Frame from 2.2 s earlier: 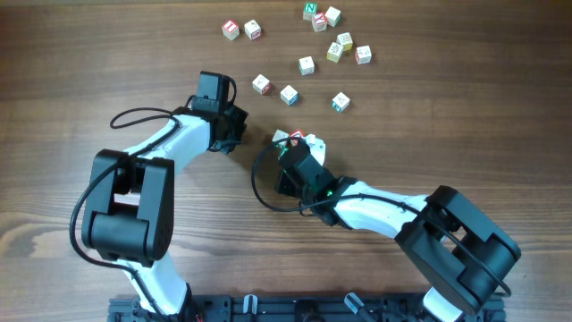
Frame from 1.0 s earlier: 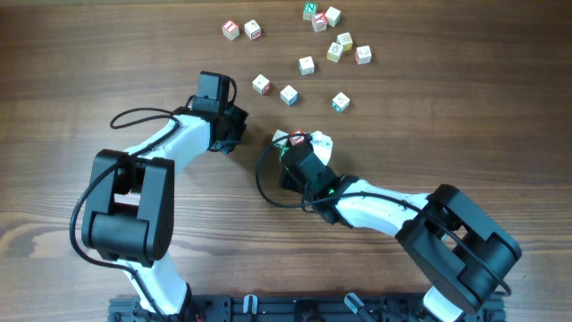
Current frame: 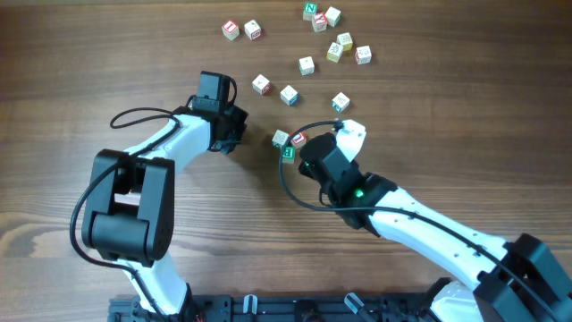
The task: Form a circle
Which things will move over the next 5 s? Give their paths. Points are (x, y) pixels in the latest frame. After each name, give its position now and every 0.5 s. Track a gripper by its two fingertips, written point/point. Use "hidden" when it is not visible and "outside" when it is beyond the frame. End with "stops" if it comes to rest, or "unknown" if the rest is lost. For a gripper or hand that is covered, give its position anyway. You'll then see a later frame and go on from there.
robot's left gripper: (239, 132)/(239, 132) (224, 150)/(224, 150) (262, 158)/(262, 158) (272, 170)/(272, 170) (280, 167)/(280, 167) (279, 167)/(279, 167) (279, 167)/(279, 167) (278, 166)/(278, 166) (264, 157)/(264, 157) stops
robot's right gripper: (318, 147)/(318, 147) (353, 129)/(353, 130) (343, 133)/(343, 133) (343, 133)/(343, 133) (343, 132)/(343, 132) (343, 132)/(343, 132) (343, 132)/(343, 132) (343, 132)/(343, 132) (343, 131)/(343, 132) (342, 129)/(342, 129) (331, 126)/(331, 126)

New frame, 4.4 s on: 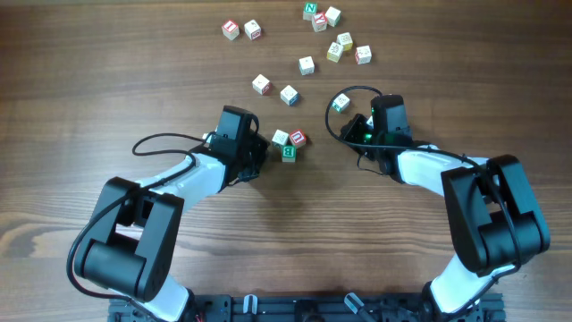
robot's left gripper: (265, 154)/(265, 154) (265, 155)/(266, 154) (265, 155)/(266, 154) (265, 154)/(266, 154) (265, 154)/(266, 154) (265, 154)/(266, 154) (265, 154)/(266, 154) (265, 155)/(265, 155) (264, 154)/(264, 154) (251, 147)/(251, 147) (250, 147)/(251, 147)
robot's right gripper: (342, 130)/(342, 130) (335, 125)/(335, 125) (319, 132)/(320, 132) (314, 134)/(314, 134) (308, 138)/(308, 138) (303, 137)/(304, 137) (319, 129)/(319, 129) (322, 138)/(323, 138) (294, 139)/(294, 139) (289, 140)/(289, 140) (286, 139)/(287, 139)

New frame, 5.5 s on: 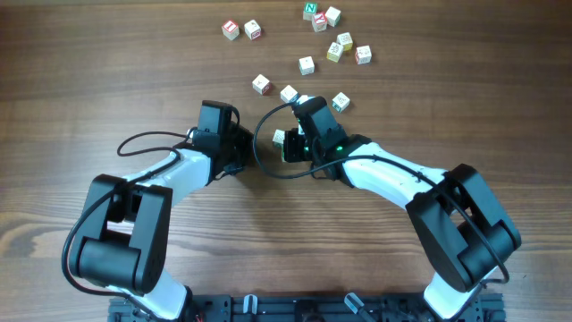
robot's right gripper: (287, 139)/(287, 139) (288, 138)/(288, 138) (286, 135)/(286, 135) (287, 138)/(287, 138) (286, 138)/(286, 138) (286, 137)/(286, 137) (284, 136)/(284, 136) (296, 115)/(297, 115) (324, 118)/(324, 118) (317, 121)/(318, 121) (311, 105)/(312, 105)

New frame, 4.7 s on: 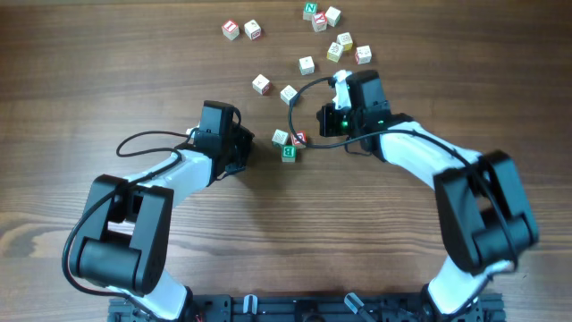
robot's right gripper: (317, 115)/(317, 115) (320, 107)/(320, 107) (291, 125)/(292, 125) (289, 141)/(289, 141) (289, 141)/(290, 140) (313, 126)/(313, 126) (309, 129)/(309, 129) (304, 130)/(304, 130) (302, 128)/(302, 128) stops

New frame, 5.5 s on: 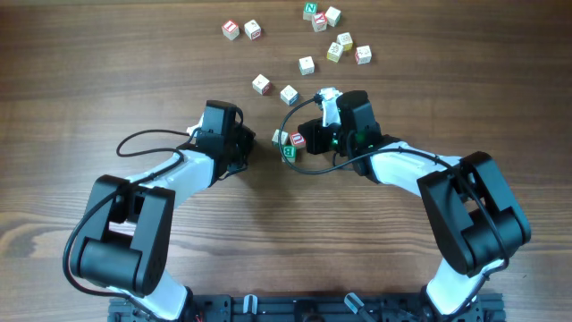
robot's right gripper: (298, 129)/(299, 129) (311, 122)/(311, 122) (306, 126)/(306, 126) (304, 129)/(305, 129) (302, 130)/(302, 130) (314, 123)/(314, 123) (295, 98)/(295, 98) (286, 100)/(287, 99) (284, 114)/(284, 114) (284, 124)/(284, 124) (282, 126)/(283, 126)

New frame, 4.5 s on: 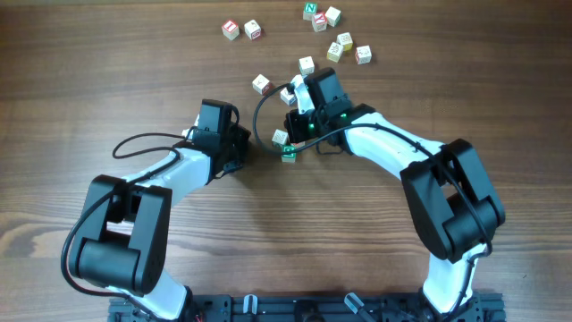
robot's left gripper: (244, 146)/(244, 145) (244, 146)/(244, 145) (244, 146)/(244, 145) (244, 146)/(244, 145) (243, 146)/(244, 145) (241, 147)/(246, 137) (218, 167)/(241, 135) (135, 213)/(167, 177) (133, 227)/(166, 190) stops
robot's right gripper: (284, 124)/(284, 124) (282, 126)/(283, 126) (280, 129)/(281, 128) (279, 122)/(280, 122) (299, 111)/(300, 111) (332, 138)/(332, 138) (366, 136)/(394, 145) (442, 147)/(488, 169) (446, 154)/(498, 179) (479, 138)/(521, 172) (472, 151)/(502, 168)

